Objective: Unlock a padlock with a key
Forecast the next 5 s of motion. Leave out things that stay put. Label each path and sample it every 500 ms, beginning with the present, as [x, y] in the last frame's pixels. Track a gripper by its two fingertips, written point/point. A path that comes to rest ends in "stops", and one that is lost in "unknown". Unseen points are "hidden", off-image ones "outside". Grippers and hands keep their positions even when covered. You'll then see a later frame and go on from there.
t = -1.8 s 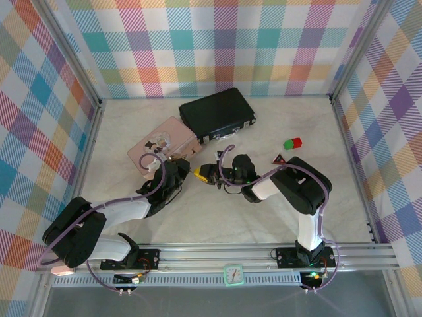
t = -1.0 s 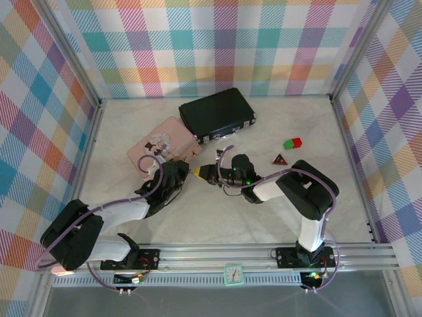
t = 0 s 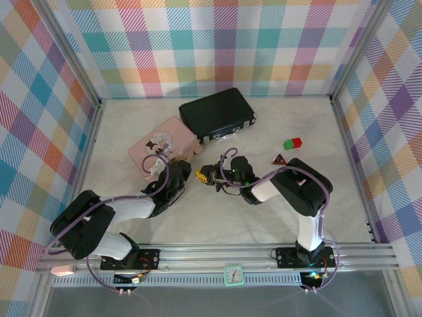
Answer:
pink tin box: [165, 148] [162, 148] [165, 151] [169, 154] [171, 156] [171, 155] [171, 155] [172, 155] [172, 154] [173, 153] [175, 148]
small silver key: [193, 172] [191, 172] hidden hidden [197, 176] [199, 176] [199, 177] [200, 176] [200, 176] [200, 175] hidden
robot's left gripper: [186, 164]/[187, 162] [184, 164]/[185, 163] [187, 164]/[188, 162] [187, 165]/[188, 164] [187, 164]/[188, 162] [191, 168]/[192, 166] [192, 168]/[193, 166] [192, 168]/[194, 166] [193, 167]/[194, 166] [193, 167]/[194, 165] [196, 164]/[197, 163]
robot's right gripper: [196, 170]/[196, 170] [194, 170]/[194, 170] [194, 168]/[194, 168] [199, 171]/[201, 175] [208, 173]/[213, 175] [205, 176]/[209, 178] [201, 171]/[204, 174] [200, 169]/[202, 172] [201, 173]/[202, 175] [201, 173]/[201, 173] [205, 170]/[205, 170]

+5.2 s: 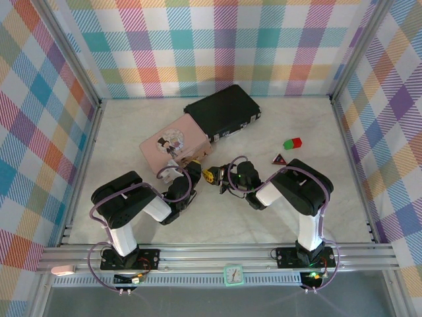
pink tin box: [176, 145] [174, 152] [175, 154] [180, 155] stops
robot's left gripper: [196, 163]/[197, 162] [186, 167]/[187, 165] [193, 171]/[194, 169] [196, 175]/[198, 173] [193, 182]/[199, 178] [174, 180]/[187, 169] [168, 184]/[181, 173] [171, 188]/[183, 178] [176, 191]/[188, 184] [195, 182]/[204, 178] [199, 181]/[201, 180]
robot's right gripper: [205, 168]/[205, 169] [196, 170]/[196, 170] [203, 167]/[205, 174] [214, 176]/[221, 179] [220, 179]/[228, 179] [220, 179]/[228, 179] [199, 187]/[208, 181] [195, 186]/[203, 180] [198, 191]/[205, 187] [218, 178]/[226, 175] [222, 177]/[230, 175]

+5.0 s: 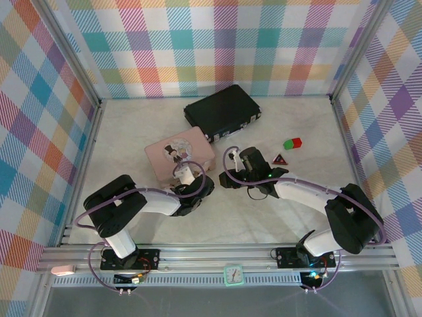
robot's left gripper: [199, 181]/[201, 180] [197, 183]/[199, 182] [196, 176]/[198, 175] [197, 176]/[198, 174] [198, 175]/[200, 173] [199, 178]/[202, 173] [203, 177]/[204, 176] [204, 174]/[205, 173] [200, 169]/[200, 167] [200, 170]/[201, 169] [202, 176]/[203, 175]
robot's right gripper: [222, 177]/[230, 175] [218, 185]/[224, 185] [207, 180]/[211, 182] [204, 176]/[206, 178] [205, 175]/[206, 175] [206, 175]/[206, 175] [209, 180]/[209, 180] [210, 176]/[210, 176] [207, 169]/[207, 169] [207, 167]/[207, 172] [214, 167]/[216, 174]

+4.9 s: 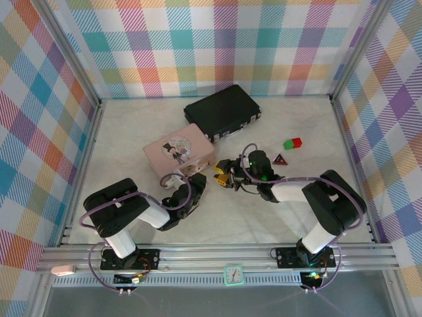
small silver key: [207, 183] [208, 184] [208, 183] [209, 183] [208, 181] [208, 179] [210, 178] hidden hidden [201, 191] hidden
robot's left gripper: [202, 175]/[203, 174] [204, 177]/[205, 175] [205, 177]/[205, 176] [205, 176]/[206, 175] [205, 176]/[205, 175] [203, 174]/[204, 172] [206, 171]/[207, 170] [204, 179]/[205, 178] [199, 185]/[205, 179] [168, 185]/[182, 171] [152, 182]/[168, 168]
robot's right gripper: [214, 166]/[215, 173] [212, 176]/[214, 181] [210, 177]/[212, 181] [211, 178]/[212, 180] [210, 178]/[210, 179] [208, 177]/[208, 177] [212, 176]/[212, 176] [213, 167]/[216, 174] [227, 173]/[234, 177] [219, 170]/[230, 170] [192, 188]/[202, 180]

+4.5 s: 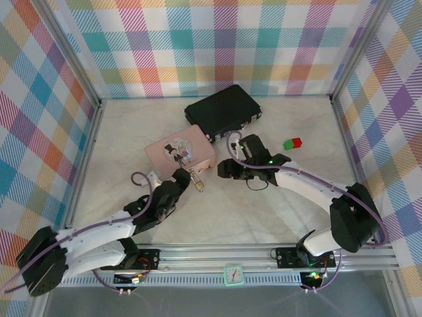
pink tin box: [181, 155] [180, 155] [180, 155] [175, 153] [166, 152] [166, 152] [166, 151] [164, 152] stops
brass padlock: [197, 182] hidden hidden hidden hidden [177, 180] hidden hidden hidden hidden hidden
small silver key: [201, 191] hidden hidden hidden hidden [182, 189] hidden hidden [187, 175] stops
robot's left gripper: [169, 185]/[183, 171] [152, 182]/[168, 168] [156, 181]/[172, 168] [145, 183]/[158, 167] [148, 187]/[161, 174] [169, 182]/[181, 176] [177, 178]/[186, 175] [181, 177]/[184, 176] [180, 167]/[182, 166] stops
robot's right gripper: [220, 170]/[230, 170] [192, 187]/[202, 180] [197, 186]/[206, 177] [180, 182]/[185, 175] [178, 180]/[188, 172] [201, 175]/[213, 171] [206, 174]/[218, 170] [209, 175]/[220, 172] [199, 172]/[206, 173] [194, 170]/[198, 174] [187, 171]/[190, 174]

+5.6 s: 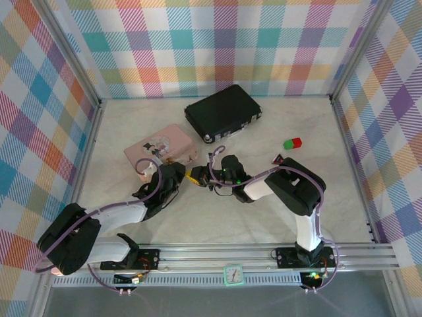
small silver key: [186, 175] [185, 168] [185, 162] [184, 157] hidden [191, 167] [191, 167] [193, 168] [192, 168] [191, 167] [191, 161]
robot's left gripper: [180, 166]/[181, 164] [185, 154]/[185, 153] [177, 149]/[178, 147] [178, 151]/[179, 149] [184, 157]/[184, 156] [185, 163]/[186, 161] [186, 162]/[186, 161] [186, 162]/[187, 161] [186, 162]/[187, 161] [185, 161]/[186, 159] [185, 152]/[186, 151]
robot's right gripper: [188, 171]/[188, 171] [191, 160]/[191, 160] [185, 152]/[185, 152] [187, 153]/[187, 154] [191, 154]/[191, 162] [195, 161]/[197, 167] [192, 162]/[194, 166] [194, 166]/[196, 171] [194, 168]/[194, 169] [192, 166]/[192, 166] [192, 157]/[192, 157]

